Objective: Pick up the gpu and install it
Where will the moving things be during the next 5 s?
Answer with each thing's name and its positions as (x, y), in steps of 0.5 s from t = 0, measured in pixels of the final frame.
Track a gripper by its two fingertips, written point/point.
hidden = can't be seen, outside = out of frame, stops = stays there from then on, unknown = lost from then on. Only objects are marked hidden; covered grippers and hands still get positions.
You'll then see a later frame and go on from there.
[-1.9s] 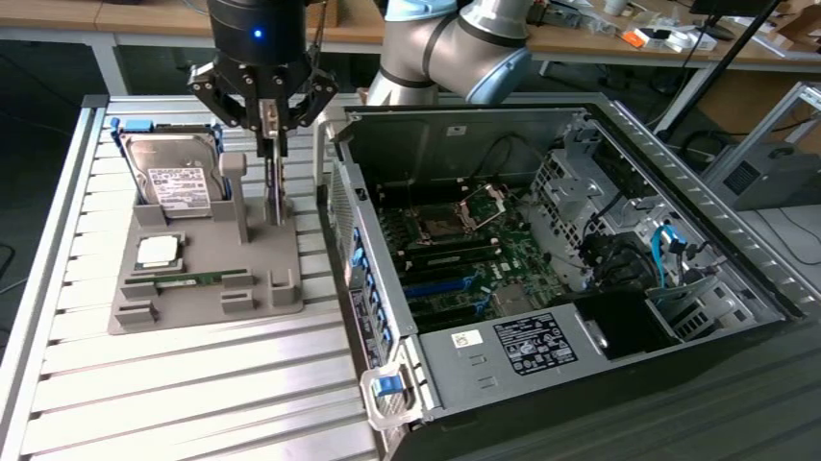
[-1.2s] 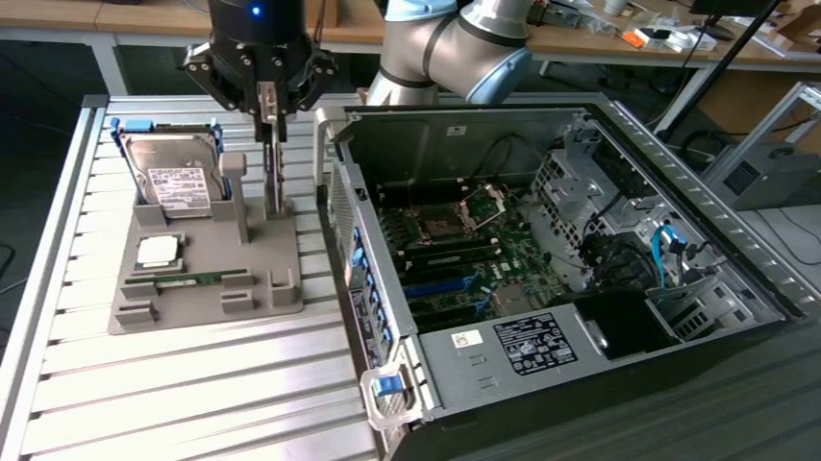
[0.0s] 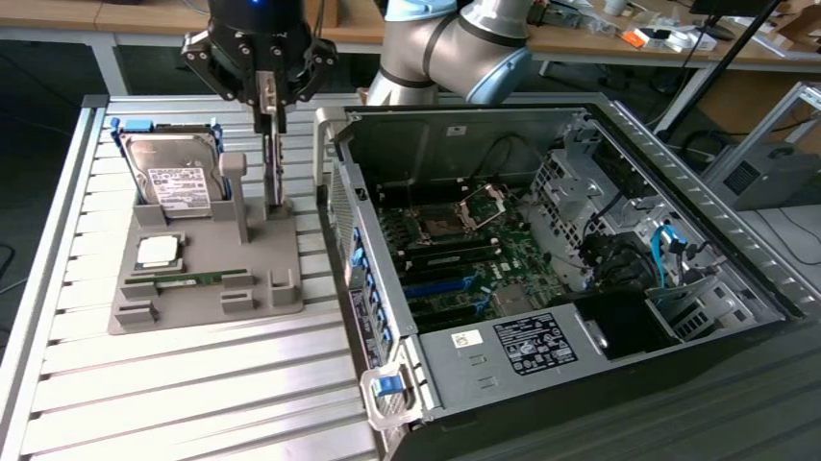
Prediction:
graphics card: (272, 143) (272, 138) (271, 132) (271, 127) (270, 121) (269, 117) (269, 112) (268, 107) (268, 103) (268, 99) (267, 94)
gripper: (278, 126)/(261, 126) (278, 120)/(261, 120) (278, 116)/(261, 116) (277, 110)/(260, 110) (277, 106)/(260, 106) (277, 102)/(259, 101) (277, 97)/(259, 97) (276, 92)/(259, 92) (276, 86)/(258, 86) (276, 82)/(258, 82) (276, 78)/(257, 78)

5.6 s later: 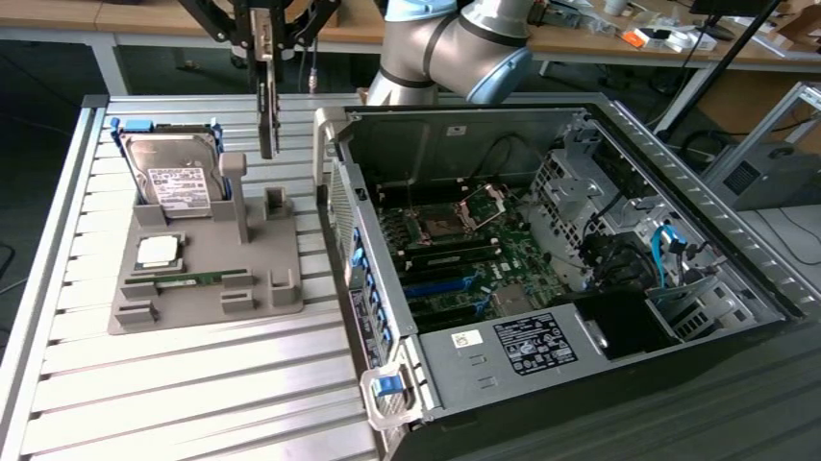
graphics card: (267, 90) (266, 86) (266, 83) (266, 79) (266, 75) (266, 71) (266, 67) (265, 62) stops
gripper: (275, 74)/(257, 73) (275, 70)/(257, 69) (275, 65)/(256, 65) (275, 62)/(256, 61) (274, 58)/(256, 57) (274, 54)/(255, 53) (274, 49)/(255, 48) (274, 44)/(255, 43) (273, 37)/(254, 36) stops

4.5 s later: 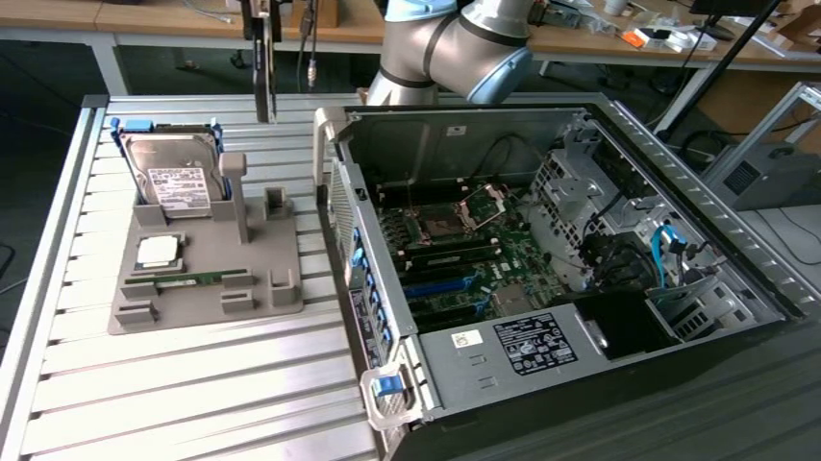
graphics card: (264, 54) (264, 57) (265, 63) (267, 70) (267, 72) (267, 73) (271, 75) (276, 77) (281, 80) (287, 81) (291, 82)
gripper: (273, 33)/(253, 31) (273, 34)/(254, 33) (276, 47)/(256, 46) (277, 53)/(256, 52) (277, 53)/(256, 52) (278, 54)/(257, 54) (281, 57)/(260, 56) (284, 58)/(264, 58) (290, 61)/(270, 60) (295, 62)/(274, 62) (299, 63)/(279, 63)

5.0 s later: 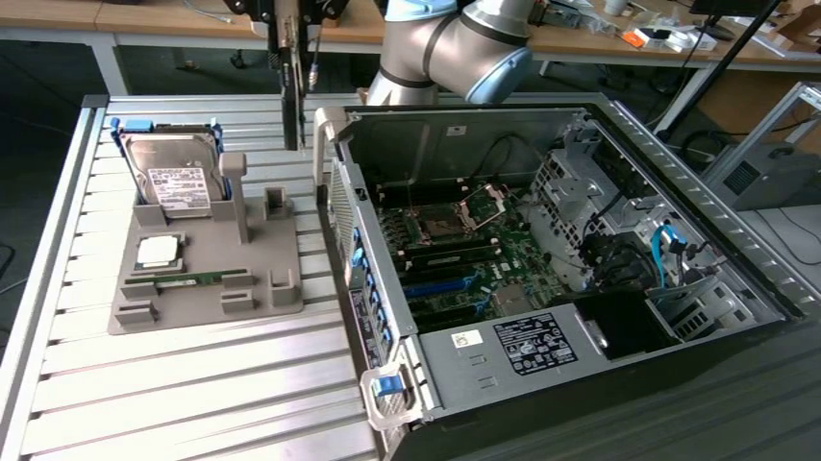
graphics card: (291, 82) (297, 83) (302, 84) (307, 85) (311, 85) (315, 86) (319, 87) (325, 88) (330, 90) (336, 91) (341, 93)
gripper: (299, 63)/(279, 63) (304, 64)/(283, 64) (309, 65)/(288, 65) (313, 66)/(293, 65) (317, 66)/(297, 66) (322, 67)/(302, 67) (326, 68)/(306, 67) (331, 68)/(311, 68) (336, 69)/(316, 69) (340, 70)/(320, 69) (347, 70)/(327, 70)

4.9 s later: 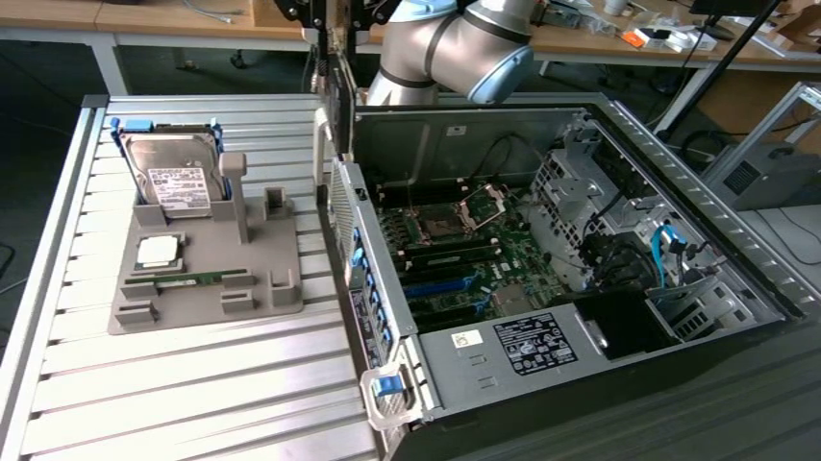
graphics card: (340, 92) (345, 94) (352, 96) (360, 98) (367, 98) (373, 99) (379, 99) (385, 100) (391, 100) (397, 101) (403, 101)
gripper: (346, 70)/(326, 70) (351, 71)/(331, 71) (358, 72)/(339, 72) (365, 73)/(346, 73) (373, 75)/(354, 75) (378, 76)/(359, 75) (384, 76)/(365, 76) (390, 77)/(371, 77) (395, 77)/(376, 77) (400, 78)/(382, 78) (405, 79)/(387, 79)

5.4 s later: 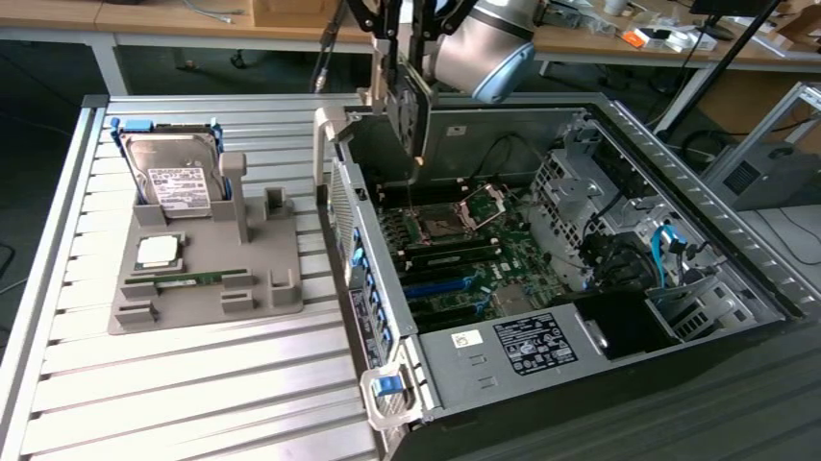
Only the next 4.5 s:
graphics card: (408, 101) (414, 102) (421, 102) (428, 102) (436, 104) (443, 105) (444, 105) (440, 100) (438, 95) (436, 90)
gripper: (409, 79)/(390, 79) (416, 80)/(398, 80) (423, 81)/(405, 81) (431, 82)/(413, 82) (438, 84)/(420, 84) (445, 86)/(428, 86) (447, 85)/(430, 85) (444, 79)/(427, 79) (440, 71)/(423, 71) (438, 65)/(422, 65)

